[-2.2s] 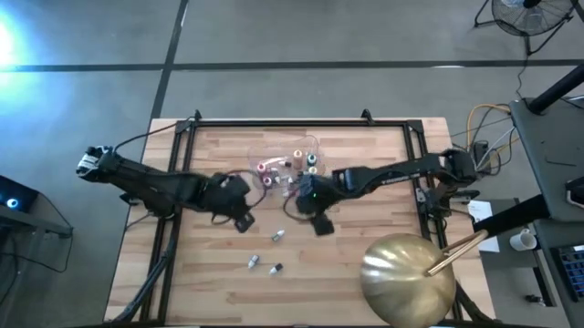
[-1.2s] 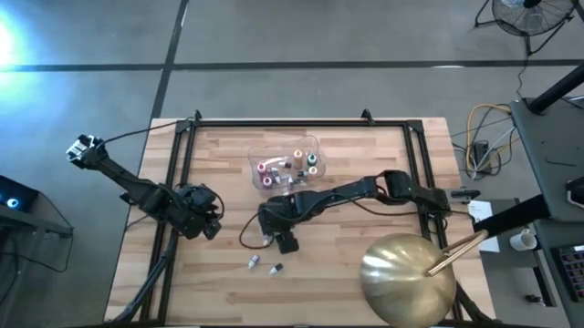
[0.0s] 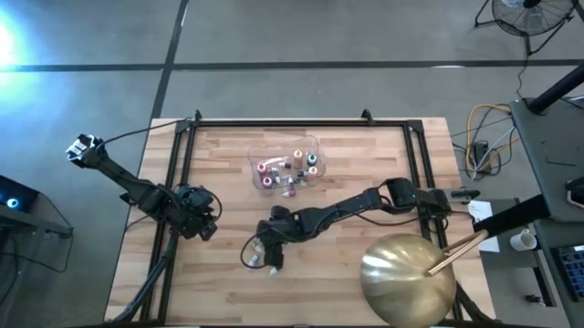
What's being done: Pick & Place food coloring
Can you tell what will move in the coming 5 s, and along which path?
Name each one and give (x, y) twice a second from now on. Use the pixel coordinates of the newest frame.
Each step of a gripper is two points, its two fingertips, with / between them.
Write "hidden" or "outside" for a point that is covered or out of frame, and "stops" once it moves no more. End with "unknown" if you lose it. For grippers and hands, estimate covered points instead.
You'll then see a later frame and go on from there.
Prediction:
green-capped food coloring bottle: (257, 245) (257, 245) (257, 244) hidden hidden hidden hidden (277, 165) stops
robot's left gripper: (215, 212)/(219, 218) (230, 222)/(231, 229) (253, 241)/(251, 249) (260, 244)/(258, 252) (268, 232)/(268, 234) (282, 158)/(283, 161) (281, 152)/(283, 161) (259, 219)/(258, 228) (254, 242)/(256, 250) (256, 254)/(261, 261) (256, 254)/(260, 262)
robot's right gripper: (262, 245)/(265, 233) (269, 244)/(269, 231) (298, 239)/(297, 226) (301, 235)/(302, 222) (300, 228)/(302, 216) (309, 205)/(314, 193) (310, 205)/(316, 193) (300, 236)/(298, 223) (301, 234)/(300, 221) (307, 234)/(307, 222) (312, 234)/(312, 222)

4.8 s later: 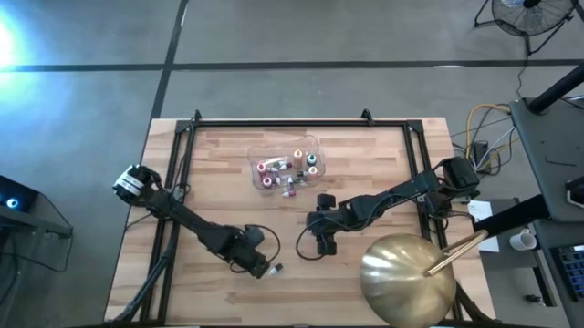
robot's left gripper: (255, 254)/(261, 260) (251, 256)/(252, 266) (252, 254)/(253, 261) (260, 215)/(261, 216) (271, 155)/(276, 163) (262, 204)/(263, 215) (235, 237)/(238, 246) (226, 239)/(228, 248) (222, 245)/(222, 256) stops
robot's right gripper: (311, 234)/(312, 222) (312, 234)/(312, 221) (312, 234)/(312, 221) (314, 218)/(317, 206) (317, 202)/(323, 190) (311, 222)/(312, 209) (285, 256)/(281, 243) (275, 277)/(269, 264) (272, 270)/(270, 262) (259, 207)/(260, 204) (274, 156)/(281, 151)

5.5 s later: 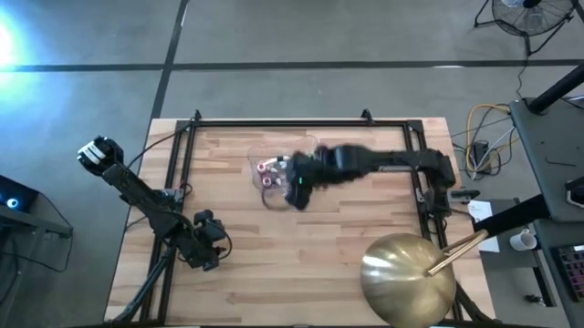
robot's left gripper: (226, 241)/(228, 251) (229, 236)/(231, 246) (228, 235)/(230, 245) (227, 234)/(229, 244) (227, 234)/(229, 244) (230, 227)/(234, 235) (234, 217)/(241, 220) (235, 211)/(242, 212) (236, 205)/(243, 207) (236, 207)/(243, 210) (236, 208)/(242, 212)
robot's right gripper: (295, 179)/(301, 170) (290, 210)/(299, 207) (290, 189)/(299, 189) (286, 192)/(293, 187) (287, 210)/(290, 201) (299, 213)/(301, 204) (300, 206)/(302, 196) (309, 203)/(310, 194) (290, 201)/(291, 192) (284, 204)/(287, 193) (284, 201)/(289, 197)

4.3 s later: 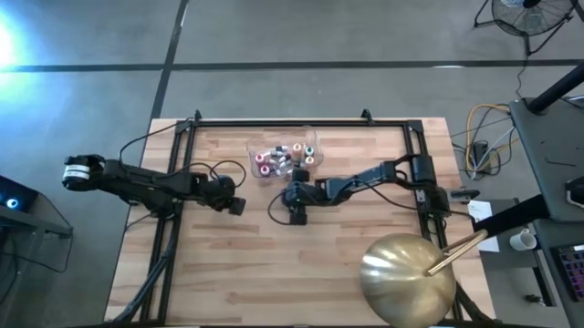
robot's left gripper: (236, 206)/(243, 208) (236, 207)/(243, 211) (237, 211)/(242, 216) (238, 212)/(242, 218) (238, 214)/(242, 219) (232, 218)/(232, 225) (216, 212)/(211, 218) (210, 204)/(206, 209) (208, 201)/(200, 209) (214, 215)/(204, 222) (220, 194)/(215, 203)
robot's right gripper: (286, 204)/(287, 193) (283, 202)/(289, 195) (281, 194)/(283, 193) (273, 139)/(286, 132) (268, 105)/(285, 99) (276, 145)/(283, 124) (328, 164)/(334, 144) (334, 169)/(337, 150) (366, 169)/(367, 151) (373, 181)/(372, 162) (375, 184)/(377, 164)

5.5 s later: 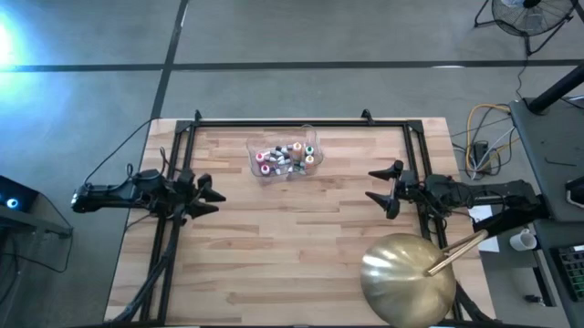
robot's left gripper: (224, 199)/(219, 206) (229, 202)/(224, 210) (231, 196)/(227, 203) (231, 192)/(228, 198) stops

